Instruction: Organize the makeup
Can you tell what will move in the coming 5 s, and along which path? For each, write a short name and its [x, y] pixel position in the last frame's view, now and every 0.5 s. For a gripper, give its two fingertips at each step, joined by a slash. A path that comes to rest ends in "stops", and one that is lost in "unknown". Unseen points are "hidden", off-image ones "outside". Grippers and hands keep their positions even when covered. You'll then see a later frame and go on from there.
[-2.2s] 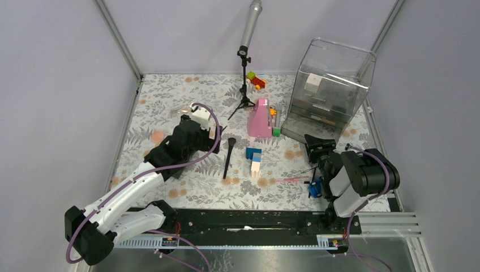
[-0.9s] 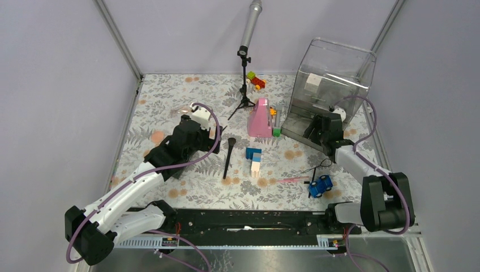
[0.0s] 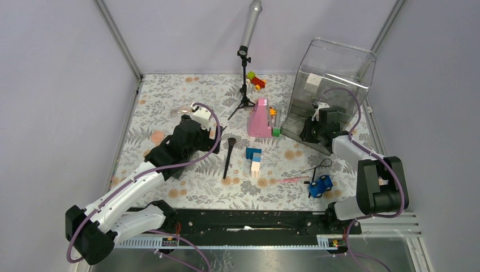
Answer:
robot's right gripper: [300, 136]/[304, 136] [301, 142]/[305, 143] [298, 141]/[306, 142] [300, 144]/[305, 144] [305, 135]/[319, 139] [299, 138]/[314, 141] [279, 160]/[291, 148] [282, 175]/[287, 159] [288, 185]/[290, 169] [290, 183]/[292, 172] [291, 180]/[293, 172]

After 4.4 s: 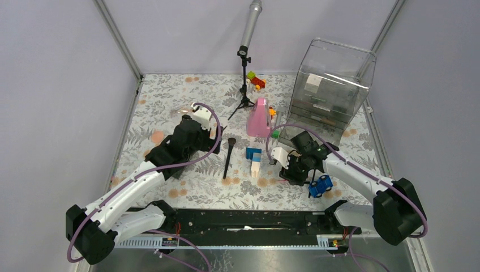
thin pink makeup brush: [294, 181] [294, 181] [294, 180] [293, 177] [293, 175] [288, 172] [284, 170] stops
robot's right gripper: [290, 184]/[292, 173] [292, 180]/[293, 172] [291, 179]/[293, 172] [291, 181]/[293, 173] [289, 175]/[289, 173] [282, 169]/[282, 169] [286, 154]/[286, 154] [300, 144]/[300, 144] [307, 142]/[307, 141] [302, 141]/[306, 132] [283, 151]/[290, 142]

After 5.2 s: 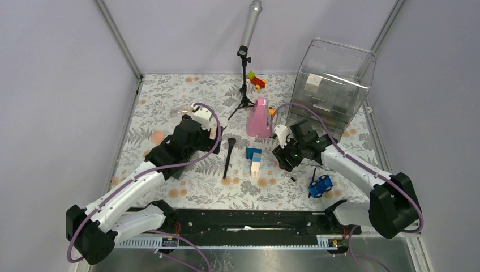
thin pink makeup brush: [284, 170] [284, 170] [284, 170] [287, 164] [290, 155] hidden hidden [308, 143] stops
robot's right gripper: [280, 167]/[287, 159] [280, 175]/[285, 169] [284, 173]/[286, 170] [286, 167]/[286, 167] [299, 144]/[299, 144] [317, 128]/[317, 128] [313, 132]/[317, 125] [309, 137]/[318, 124] [297, 136]/[315, 138] [285, 169]/[304, 178] [292, 170]/[309, 182]

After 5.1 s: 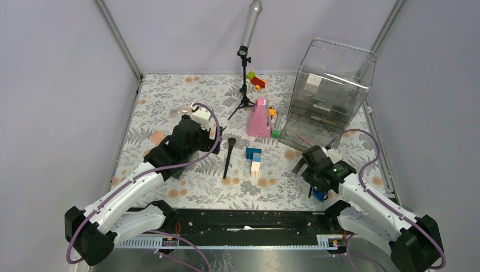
black makeup pencil: [312, 183] [312, 183] [312, 183] [305, 181] [297, 179] [281, 173] [266, 167] [262, 165] stops
robot's right gripper: [296, 171]/[313, 184] [301, 170]/[320, 182] [306, 177]/[317, 184] [306, 175]/[307, 176] [299, 173]/[299, 173] [293, 144]/[293, 144] [287, 151]/[298, 151] [290, 151]/[310, 155] [292, 152]/[309, 148] [299, 164]/[309, 149] [302, 172]/[307, 159]

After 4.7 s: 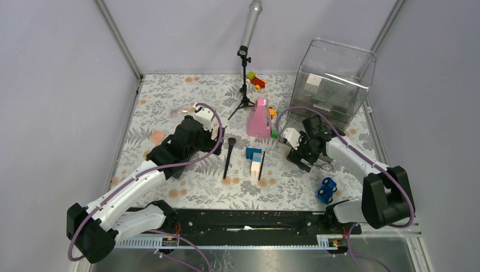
black wire loop tool: [316, 166] [316, 166] [313, 168] [309, 171] stops
robot's right gripper: [301, 168]/[308, 152] [303, 171]/[306, 161] [304, 167]/[306, 163] [300, 165]/[300, 165] [289, 153]/[289, 153] [296, 164]/[300, 157] [295, 168]/[299, 162] [294, 168]/[297, 162] [296, 164]/[296, 164] [291, 155]/[291, 155] [300, 168]/[304, 160]

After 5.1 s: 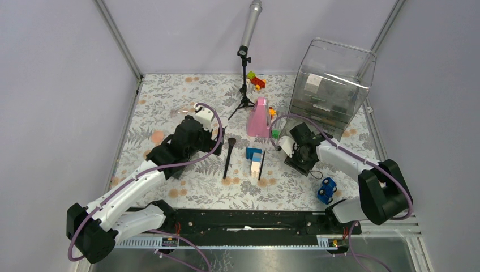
black wire loop tool: [307, 171] [307, 171] [307, 170] [306, 168] [299, 169] [289, 171] stops
robot's right gripper: [302, 173]/[307, 164] [310, 173]/[315, 164] [308, 175]/[312, 167] [309, 170]/[309, 169] [298, 169]/[298, 169] [275, 163]/[275, 163] [276, 155]/[284, 149] [285, 167]/[302, 156] [288, 179]/[300, 167] [290, 177]/[296, 171] [290, 174]/[290, 174]

